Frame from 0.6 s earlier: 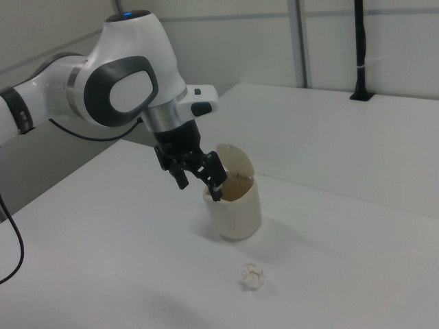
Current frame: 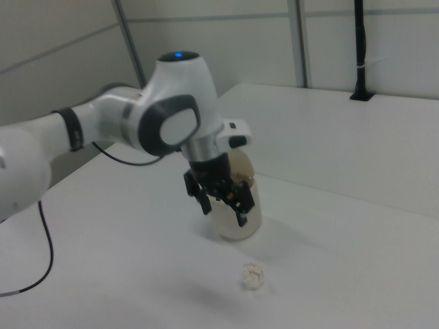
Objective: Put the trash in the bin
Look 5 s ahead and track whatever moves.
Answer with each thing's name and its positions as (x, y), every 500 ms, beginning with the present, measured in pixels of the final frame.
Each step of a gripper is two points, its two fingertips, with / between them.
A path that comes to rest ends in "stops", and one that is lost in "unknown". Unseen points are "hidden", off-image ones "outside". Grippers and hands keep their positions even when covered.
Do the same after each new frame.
crumpled white paper ball: (252, 276) (253, 276) (253, 276) (246, 251) (231, 193) (235, 196) hidden hidden hidden hidden hidden
gripper: (243, 223)/(210, 213) (270, 265)/(235, 259) (272, 279)/(241, 275) (264, 274)/(250, 272) (243, 198)/(228, 198) (239, 182)/(220, 181) (237, 196)/(207, 191) (234, 197)/(203, 191) (236, 199)/(205, 192) stops

